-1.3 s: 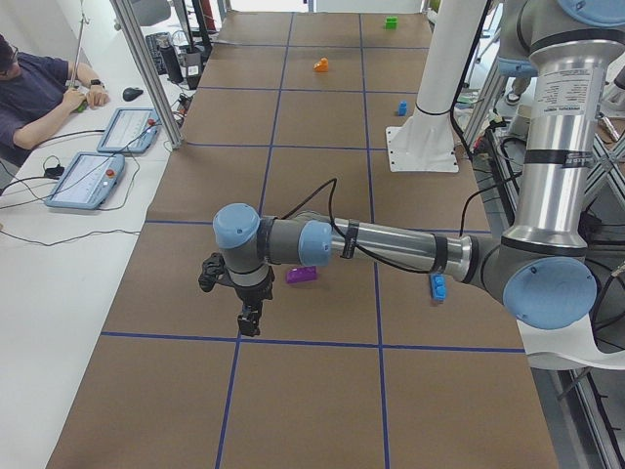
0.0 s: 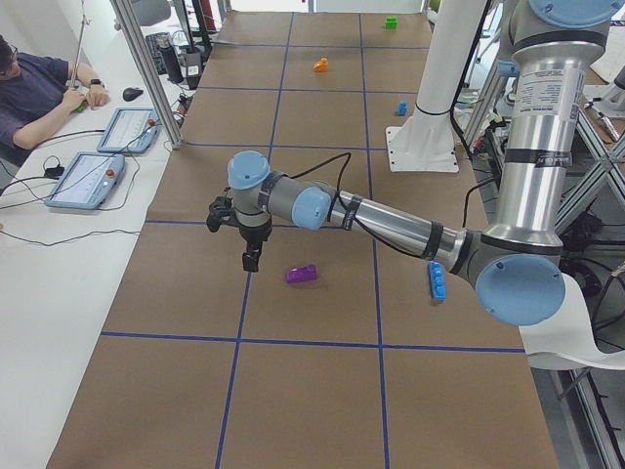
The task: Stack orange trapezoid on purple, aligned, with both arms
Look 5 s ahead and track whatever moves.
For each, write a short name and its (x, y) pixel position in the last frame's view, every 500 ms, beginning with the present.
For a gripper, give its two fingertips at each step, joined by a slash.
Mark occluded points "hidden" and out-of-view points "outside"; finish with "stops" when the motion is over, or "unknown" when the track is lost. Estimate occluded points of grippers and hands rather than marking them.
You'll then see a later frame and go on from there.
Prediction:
purple trapezoid block: (302, 275) (302, 275) (302, 275) (302, 275) (298, 243) (295, 207) (291, 172) (289, 144) stops
robot's left gripper: (256, 269)/(264, 242) (285, 275)/(285, 250) (302, 279)/(301, 256) (306, 284)/(306, 262) (307, 277)/(307, 268) (300, 233)/(301, 225) (296, 175)/(299, 168) (291, 145)/(294, 139) (291, 135)/(294, 131) (291, 142)/(295, 138) (291, 145)/(296, 139)

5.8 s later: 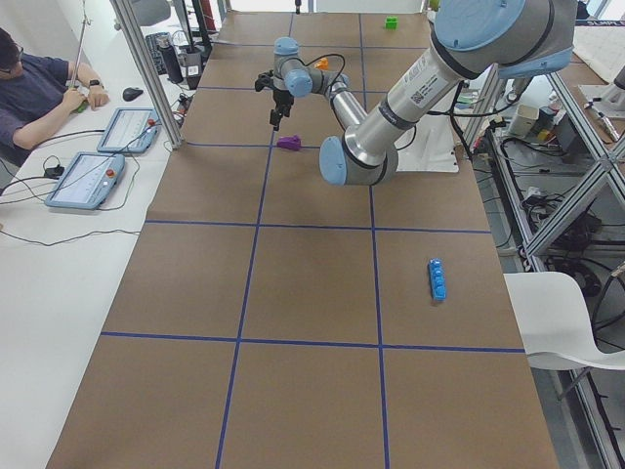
orange trapezoid block: (321, 65) hidden hidden hidden hidden hidden hidden (289, 85) hidden hidden hidden
robot's left gripper: (276, 130)/(287, 117) (270, 119)/(281, 106) (272, 122)/(283, 109) (272, 124)/(283, 111) (273, 126)/(283, 113) (274, 129)/(285, 116) (271, 143)/(283, 130) (261, 173)/(275, 158) (256, 197)/(270, 181) (256, 202)/(271, 186) (257, 203)/(271, 186)
robot's right gripper: (299, 16)/(301, 9) (310, 35)/(312, 29) (316, 57)/(318, 49) (321, 67)/(322, 59) (321, 70)/(322, 65) (320, 72)/(320, 69) (299, 76)/(300, 73) (288, 92)/(290, 88) (287, 118)/(291, 114) (292, 129)/(295, 124) (290, 133)/(293, 128)

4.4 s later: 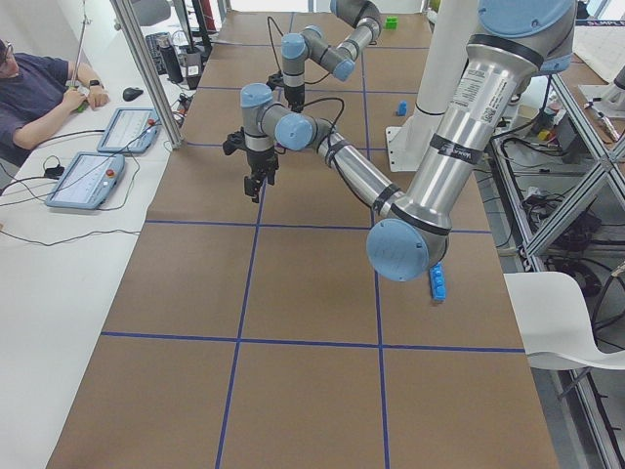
robot's left gripper: (256, 202)/(271, 186) (257, 203)/(271, 186) (257, 203)/(271, 187) (257, 203)/(271, 187) (257, 203)/(272, 187) (257, 203)/(272, 187) (256, 204)/(271, 187) (247, 228)/(265, 209) (242, 276)/(261, 251) (263, 312)/(278, 282) (269, 327)/(283, 295)
robot's right gripper: (292, 127)/(295, 123) (290, 132)/(293, 128) (289, 133)/(293, 128) (288, 137)/(292, 132) (291, 140)/(294, 135) (291, 141)/(295, 136) (279, 128)/(289, 117) (275, 82)/(282, 72) (284, 42)/(287, 34) (297, 18)/(298, 11) (304, 13)/(304, 7)

